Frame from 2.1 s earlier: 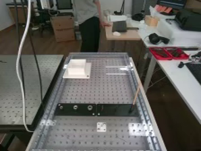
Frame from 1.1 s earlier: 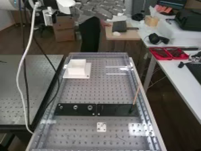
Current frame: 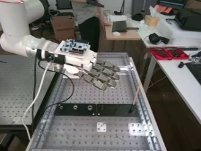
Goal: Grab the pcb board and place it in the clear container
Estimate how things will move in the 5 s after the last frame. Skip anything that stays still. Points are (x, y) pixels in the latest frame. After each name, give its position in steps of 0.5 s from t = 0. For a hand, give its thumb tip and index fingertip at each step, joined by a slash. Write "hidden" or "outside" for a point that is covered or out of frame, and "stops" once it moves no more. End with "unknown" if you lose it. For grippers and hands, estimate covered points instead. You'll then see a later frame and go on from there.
five-fingered robot hand: (97, 70)/(120, 70) (93, 86)/(115, 89) (93, 95)/(112, 99) (97, 98)/(111, 98) (100, 99)/(111, 98) (101, 100)/(111, 99) (101, 102)/(109, 101) (101, 104)/(108, 103) (101, 105)/(107, 105) (101, 106)/(106, 106) (101, 107)/(104, 107)
human hand, gloved on the left: (99, 6)/(104, 6) (99, 11)/(104, 12) (101, 13)/(106, 14) (102, 14)/(107, 14) (104, 15)/(108, 15) (104, 16)/(108, 16) (104, 17)/(108, 17) (104, 17)/(107, 17) (104, 18)/(107, 18) stops

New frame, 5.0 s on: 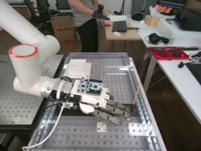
five-fingered robot hand: (101, 107)/(104, 107) (101, 107)/(104, 107) (102, 107)/(104, 107) (102, 99)/(105, 98) (102, 90)/(105, 89) (105, 79)/(108, 79) (112, 66)/(114, 65) (115, 60)/(119, 60) (113, 62)/(120, 61) (108, 55)/(119, 51) (96, 45)/(110, 40)
human hand, gloved on the left: (105, 19)/(106, 19) (105, 19)/(107, 19) (105, 20)/(107, 20) (104, 14)/(106, 14) (104, 9)/(106, 9) (104, 7)/(107, 6) (107, 8)/(109, 8) (108, 10)/(111, 9) (107, 8)/(110, 7) (104, 3)/(108, 2) outside
human hand, bare on the right: (104, 27)/(111, 25) (104, 27)/(111, 25) (104, 27)/(111, 25) (104, 27)/(111, 25) (104, 27)/(111, 25) (104, 27)/(111, 25) (104, 27)/(111, 25) (104, 27)/(111, 25) (106, 26)/(113, 25) (111, 26)/(118, 25) (111, 26)/(117, 26)

